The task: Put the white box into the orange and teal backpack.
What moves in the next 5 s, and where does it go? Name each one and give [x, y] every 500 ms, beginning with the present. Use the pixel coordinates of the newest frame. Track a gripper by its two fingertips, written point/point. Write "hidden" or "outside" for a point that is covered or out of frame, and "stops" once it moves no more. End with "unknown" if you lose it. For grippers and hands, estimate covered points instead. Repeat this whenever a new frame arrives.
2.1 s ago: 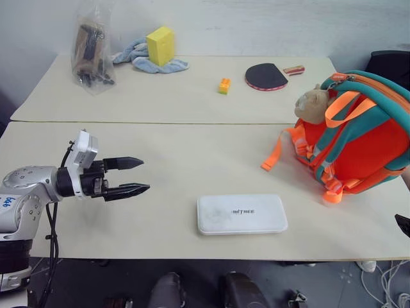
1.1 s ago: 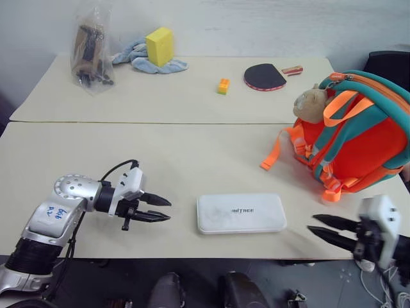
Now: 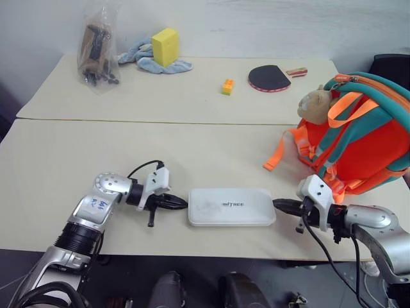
white box: [232, 207] [229, 207] [222, 203] [220, 194] [213, 193] [210, 183] [211, 187] [213, 186] [215, 183] [216, 181] [218, 161]
left gripper: [188, 204]/[188, 206] [165, 198]/[168, 209] [188, 206]/[195, 207] [206, 198]/[213, 193] [197, 198]/[204, 195] [193, 189]/[200, 187] [172, 184]/[177, 184] [183, 178]/[189, 176] [194, 181]/[200, 178] [193, 178]/[199, 175] [194, 161]/[200, 158]
right gripper: [272, 201]/[273, 203] [272, 208]/[272, 210] [263, 205]/[263, 208] [261, 205]/[261, 208] [262, 205]/[262, 207] [261, 205]/[261, 207] [260, 202]/[260, 204] [257, 196]/[257, 199] [253, 197]/[253, 200] [259, 195]/[259, 198] [287, 172]/[285, 174]

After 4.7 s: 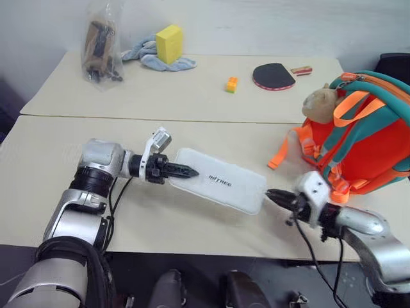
white box: [218, 181] [217, 148] [211, 116] [209, 92] [224, 83] [240, 92] [245, 103] [249, 104] hidden hidden hidden
orange and teal backpack: [359, 133] [359, 133] [359, 132] [342, 143] [326, 160] [331, 169] [331, 170] [335, 170] [335, 173] [330, 179] [328, 183]
beige plush keychain: [314, 106] [314, 106] [315, 103] [290, 123] [271, 152] [282, 162] [289, 168] [292, 166] [287, 168] [280, 177] [273, 184]
left gripper: [193, 176]/[199, 174] [195, 151]/[200, 148] [192, 126]/[196, 123] [187, 107]/[192, 102] [193, 100]/[199, 95] [203, 106]/[209, 102] [206, 116]/[212, 112] [211, 117]/[217, 113] [237, 123]/[239, 128] [276, 140]/[272, 160] [288, 147]/[282, 178]
right gripper: [266, 191]/[265, 194] [301, 159]/[298, 161] [316, 137]/[313, 137] [303, 158]/[297, 159] [311, 187]/[303, 192] [335, 194]/[328, 199] [334, 192]/[327, 196] [339, 196]/[332, 201] [334, 202]/[327, 207] [319, 207]/[311, 212] [306, 213]/[298, 218]

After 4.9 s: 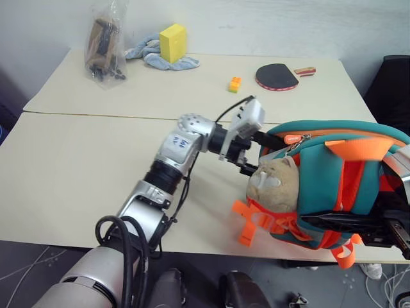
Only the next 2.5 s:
beige plush keychain: [273, 185] [273, 176] [274, 167] [267, 158] [223, 149] [223, 185]
left gripper: [290, 147]/[283, 177] [282, 145]/[276, 181] [274, 145]/[271, 180] [260, 145]/[260, 160] [218, 137]/[216, 147] [219, 172]/[219, 186]
right gripper: [307, 212]/[300, 218] [301, 215]/[293, 220] [296, 216]/[288, 221] [301, 214]/[294, 219] [319, 213]/[312, 216] [320, 203]/[314, 205]

